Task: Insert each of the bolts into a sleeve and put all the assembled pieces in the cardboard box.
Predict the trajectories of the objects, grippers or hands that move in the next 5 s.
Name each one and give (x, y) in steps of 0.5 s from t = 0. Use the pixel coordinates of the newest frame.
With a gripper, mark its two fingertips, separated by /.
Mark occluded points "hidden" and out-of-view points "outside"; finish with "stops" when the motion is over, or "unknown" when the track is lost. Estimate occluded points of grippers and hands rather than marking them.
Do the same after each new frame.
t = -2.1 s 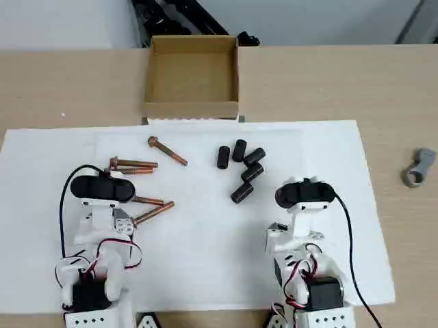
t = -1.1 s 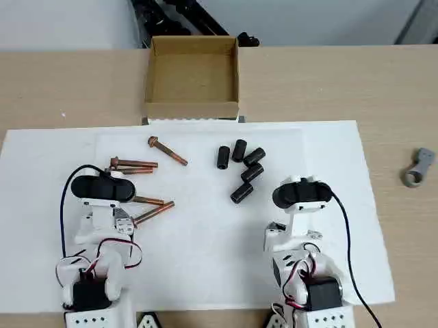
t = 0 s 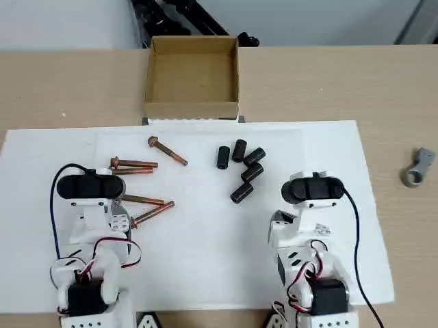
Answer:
copper-coloured bolt: (167, 150) (167, 150) (167, 150) (167, 150) (167, 150) (166, 151) (165, 151) (158, 156) (147, 163) (136, 171) (132, 174)
left gripper: (101, 191)/(109, 191) (90, 170)/(105, 171) (99, 161)/(118, 159) (119, 159)/(139, 151) (138, 157)/(159, 144) (147, 153)/(163, 141) (152, 148)/(163, 140) (148, 149)/(157, 144) (138, 155)/(148, 151) (128, 161)/(139, 158) (125, 163)/(135, 161)
right gripper: (285, 194)/(295, 191) (281, 190)/(296, 187) (271, 189)/(290, 185) (259, 194)/(280, 188) (246, 200)/(270, 191) (244, 202)/(269, 193) (245, 203)/(270, 193) (244, 202)/(268, 195) (240, 199)/(264, 197) (237, 197)/(261, 199) (234, 193)/(258, 199)

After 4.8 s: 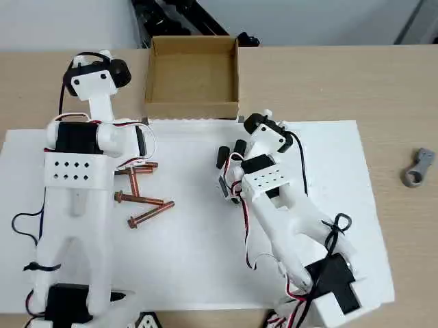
copper-coloured bolt: (132, 174) (132, 174) (132, 174) (132, 174) (130, 173) (142, 156) (177, 107) (222, 104) (227, 120) (219, 121) (213, 120)
black cylindrical sleeve: (242, 193) (242, 193) (245, 195) hidden hidden (252, 171) (250, 165) (231, 172) (224, 175) stops
left gripper: (125, 163)/(135, 161) (125, 163)/(135, 161) (125, 163)/(135, 161) (125, 163)/(135, 161) (124, 162)/(134, 161) (136, 143)/(148, 144) (169, 97)/(184, 99) (214, 93)/(230, 97) (219, 109)/(235, 114) (211, 110)/(227, 114) (205, 109)/(221, 113)
right gripper: (234, 194)/(258, 200) (233, 193)/(257, 198) (235, 193)/(255, 199) (238, 191)/(251, 199) (238, 191)/(252, 191) (242, 175)/(259, 169) (240, 168)/(258, 161) (221, 175)/(239, 166) (214, 178)/(232, 169) stops

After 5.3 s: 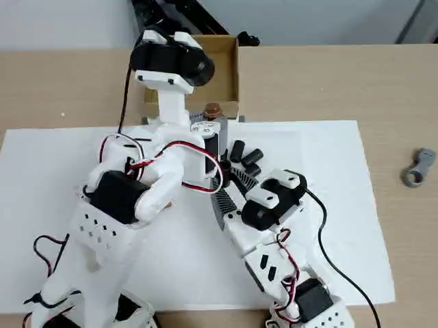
copper-coloured bolt: (214, 128) (217, 129) (220, 130) (216, 129) (214, 126) (216, 132) (218, 138) (220, 145) (224, 164) (231, 171) hidden
black cylindrical sleeve: (224, 174) (224, 174) (224, 174) (221, 177) (224, 174) (224, 174) (224, 175) (224, 175) hidden (233, 173) hidden
left gripper: (206, 117)/(221, 120) (209, 118)/(224, 122) (213, 119)/(228, 123) (207, 118)/(222, 121) (206, 115)/(221, 118) (208, 121)/(223, 125) (210, 128)/(225, 132) (212, 136)/(227, 140) (215, 155)/(235, 163) (189, 160)/(217, 168) (147, 167)/(174, 171)
right gripper: (214, 178)/(232, 169) (214, 178)/(232, 169) (214, 178)/(232, 169) (211, 181)/(229, 171) (214, 178)/(232, 169) (214, 178)/(232, 169) (215, 178)/(232, 169) (215, 179)/(233, 169) (215, 179)/(233, 169) (221, 176)/(239, 168) (222, 148)/(239, 141)

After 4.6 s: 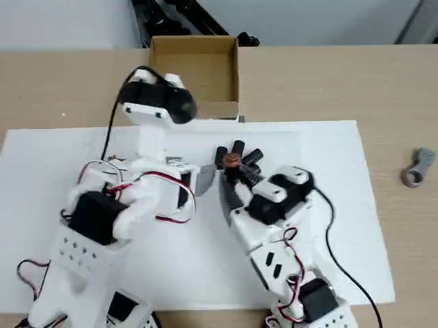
copper-coloured bolt: (232, 172) hidden hidden hidden hidden hidden (207, 90) stops
copper-coloured bolt: hidden hidden hidden (126, 170) (126, 170) (126, 170) (126, 170) (126, 170) (126, 170) (127, 174) (128, 180)
black cylindrical sleeve: (233, 173) hidden hidden hidden hidden hidden (209, 92) stops
left gripper: (182, 161)/(212, 168) (138, 169)/(165, 172) (95, 177)/(118, 175) (51, 184)/(70, 178) (66, 180)/(83, 171) (81, 175)/(96, 164) (95, 170)/(109, 156) (105, 164)/(120, 147) (108, 169)/(126, 149) (107, 169)/(125, 150) (108, 161)/(122, 147)
right gripper: (223, 176)/(241, 167) (222, 141)/(238, 134) (220, 105)/(235, 100) (219, 70)/(233, 67) (220, 80)/(236, 77) (221, 89)/(239, 86) (222, 98)/(242, 96) (222, 100)/(243, 97) (222, 103)/(243, 100) (223, 106)/(244, 103) (224, 108)/(245, 106)

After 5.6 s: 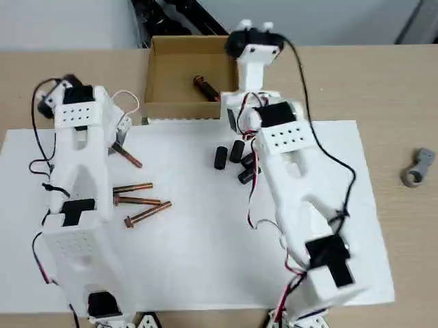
copper-coloured bolt: (123, 152) (113, 135) (109, 128) (107, 128) (107, 128) (110, 119) hidden hidden (190, 79) (199, 106) (221, 123)
black cylindrical sleeve: (220, 158) (220, 158) (220, 158) (220, 158) (220, 158) (220, 158) hidden (233, 152) (229, 167) stops
left gripper: (109, 151)/(118, 142) (102, 131)/(112, 124) (98, 124)/(108, 117) (97, 123)/(107, 116) (97, 123)/(107, 116) (100, 113)/(109, 107) (112, 88)/(123, 82) (136, 72)/(150, 69) (173, 72)/(190, 72) (190, 98)/(207, 100) (213, 115)/(230, 119)
right gripper: (225, 111)/(246, 109) (213, 140)/(236, 141) (210, 154)/(233, 156) (211, 157)/(232, 160) (213, 157)/(229, 160) (208, 153)/(222, 154) (214, 151)/(230, 149) (223, 159)/(242, 152) (221, 172)/(238, 163) stops

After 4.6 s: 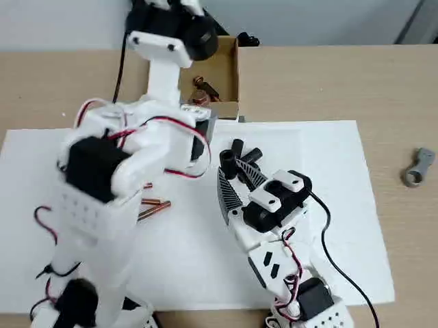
copper-coloured bolt: (201, 113) (226, 126) (222, 123) (217, 120) (213, 118) (219, 122) (224, 126) (225, 128) (227, 134) (229, 135) hidden
left gripper: (192, 105)/(209, 107) (218, 118)/(235, 122) (214, 115)/(231, 119) (208, 112)/(225, 115) (204, 110)/(221, 112) (210, 114)/(227, 117) (216, 118)/(233, 121) (217, 120)/(234, 124) (218, 126)/(238, 130) (215, 128)/(250, 133) (212, 131)/(247, 136)

